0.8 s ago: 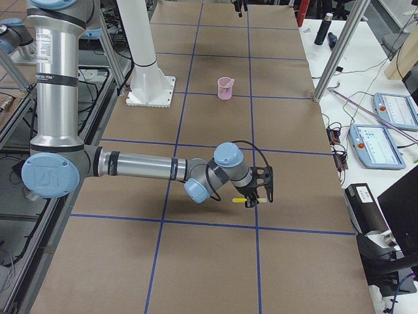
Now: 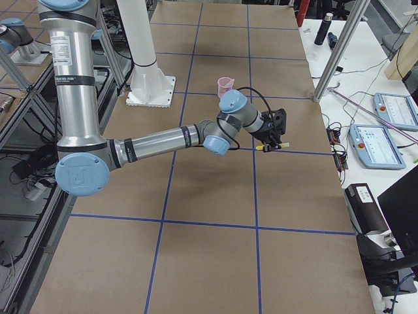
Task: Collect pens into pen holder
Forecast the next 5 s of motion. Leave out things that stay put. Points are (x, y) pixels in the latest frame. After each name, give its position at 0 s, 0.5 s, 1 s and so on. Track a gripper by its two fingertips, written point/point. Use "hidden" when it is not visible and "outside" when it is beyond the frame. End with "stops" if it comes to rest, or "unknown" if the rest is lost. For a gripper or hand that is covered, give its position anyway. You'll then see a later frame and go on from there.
yellow highlighter pen: (272, 147) (277, 118) (265, 93) (253, 75) (245, 72) (236, 70) (230, 78) (225, 84) hidden hidden (225, 84)
robot's right gripper: (280, 144)/(280, 148) (283, 115)/(283, 119) (271, 87)/(270, 90) (257, 72)/(257, 75) (249, 68)/(249, 71) (239, 66)/(240, 68) (235, 65)/(236, 69) (235, 55)/(236, 68) (252, 66)/(253, 80) (266, 91)/(269, 104) (265, 127)/(273, 142)

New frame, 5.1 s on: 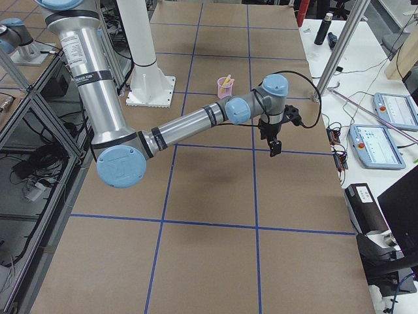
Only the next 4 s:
robot's right gripper: (263, 139)/(272, 154) (253, 173)/(262, 192) (236, 199)/(241, 221) (229, 208)/(232, 231) stops

